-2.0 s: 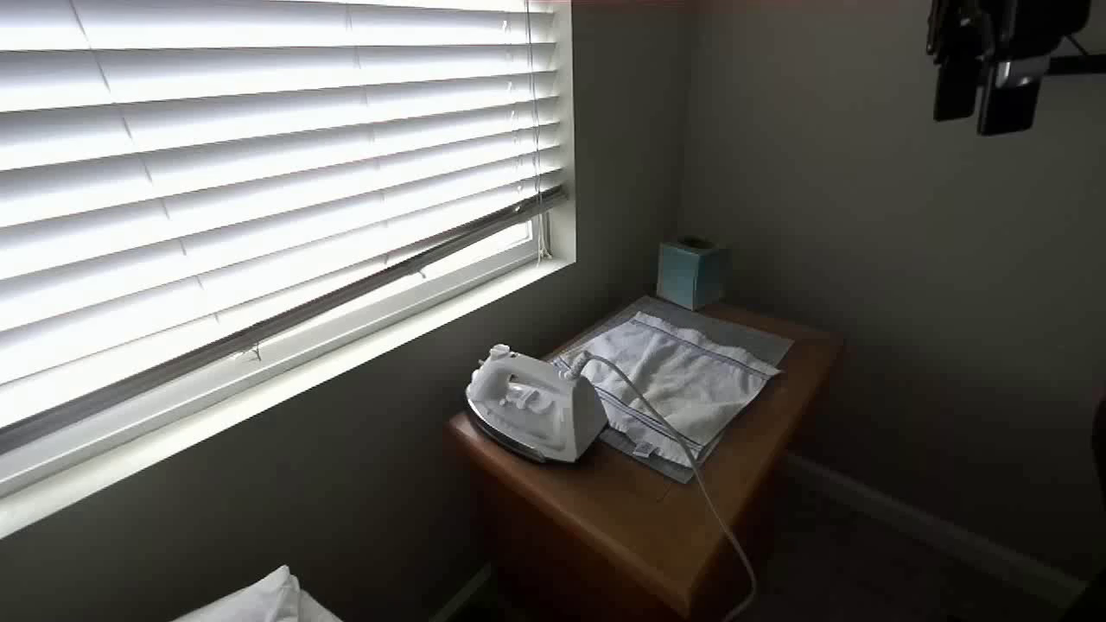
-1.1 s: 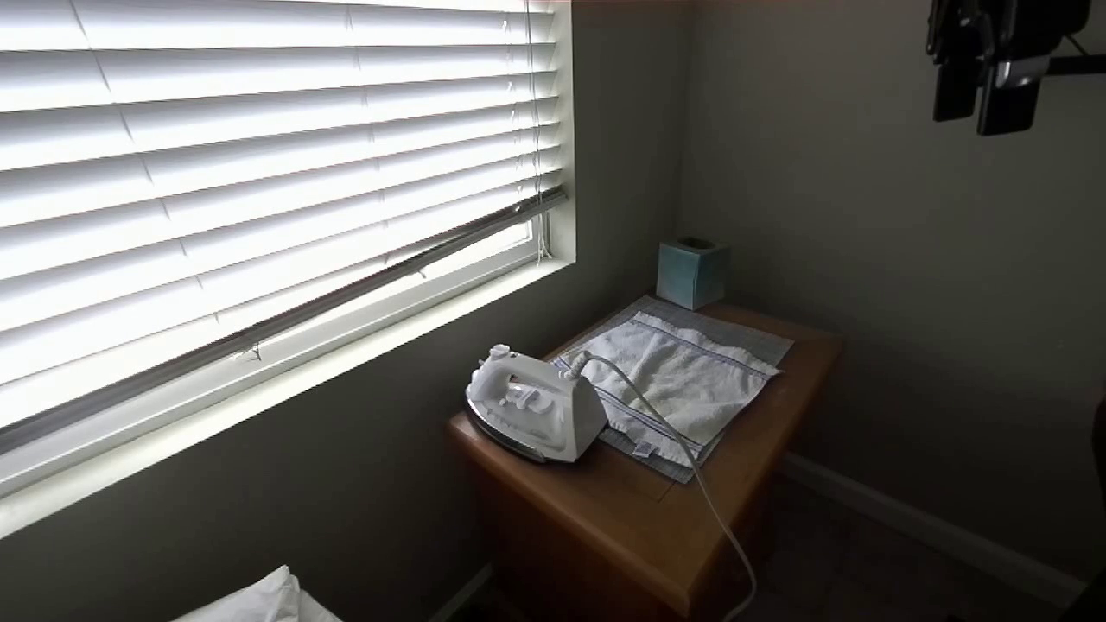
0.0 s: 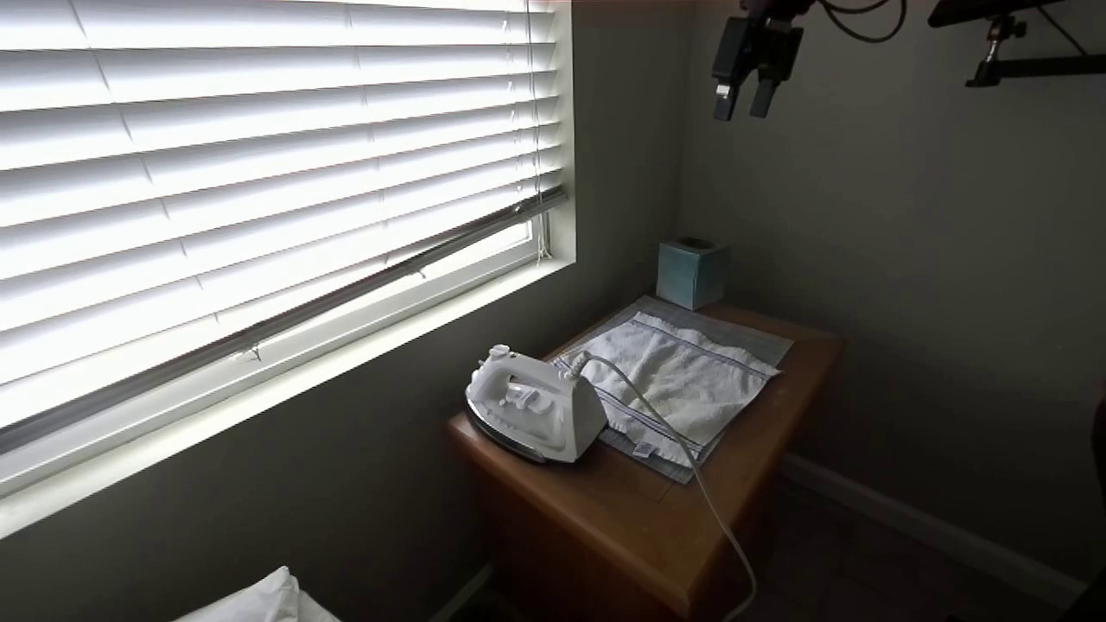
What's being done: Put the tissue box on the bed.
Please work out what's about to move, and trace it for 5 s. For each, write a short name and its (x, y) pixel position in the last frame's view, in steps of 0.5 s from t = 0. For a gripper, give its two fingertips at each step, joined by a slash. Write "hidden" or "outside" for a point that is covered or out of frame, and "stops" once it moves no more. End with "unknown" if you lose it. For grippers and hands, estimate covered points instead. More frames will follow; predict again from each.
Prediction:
teal tissue box: (691, 273) (691, 273) (691, 273) (691, 273) (691, 273) (691, 273) (691, 273) (691, 273) (691, 272) (691, 270) (698, 251)
gripper: (759, 117)/(725, 120) (739, 136)/(705, 143) (739, 132)/(704, 139) (729, 138)/(694, 146) (718, 175)/(690, 188) (705, 213)/(680, 228) (689, 229)/(665, 244) (690, 246)/(667, 262) (693, 256)/(670, 270) (683, 257)/(672, 264) (677, 253)/(675, 254)

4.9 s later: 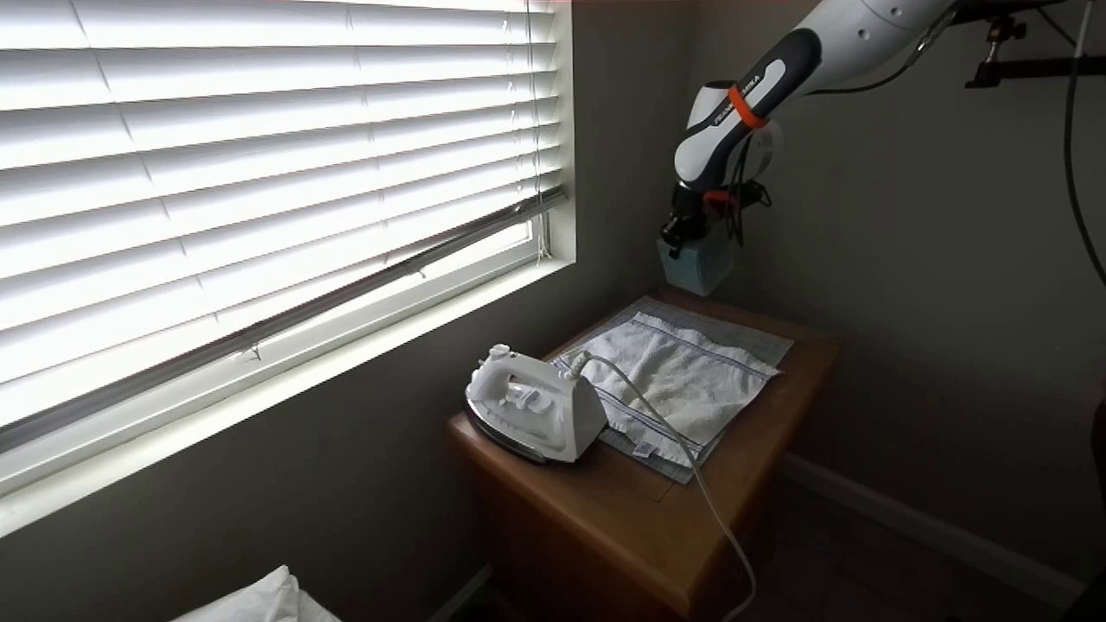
teal tissue box: (698, 259) (698, 227) (702, 195) (711, 163) (703, 135) (690, 117) (620, 108) (480, 141) (344, 156) (282, 166) (230, 332)
gripper: (677, 257)/(675, 257) (677, 231)/(675, 231) (696, 195)/(694, 196) (715, 159)/(714, 158) (683, 85)/(683, 83) (688, 91)/(687, 90) (625, 74)/(625, 74) (478, 106)/(479, 105) (312, 111)/(313, 110) (300, 107)/(302, 105) (202, 278)/(205, 279)

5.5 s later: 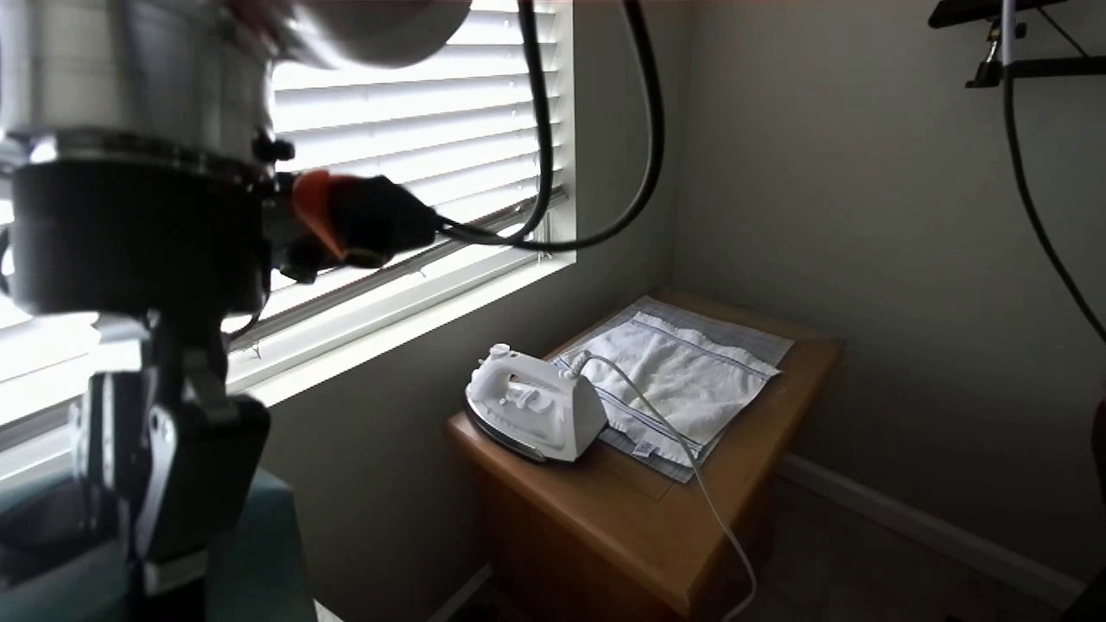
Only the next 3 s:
gripper: outside outside outside outside outside (68, 382)/(48, 407) (162, 376)/(65, 407)

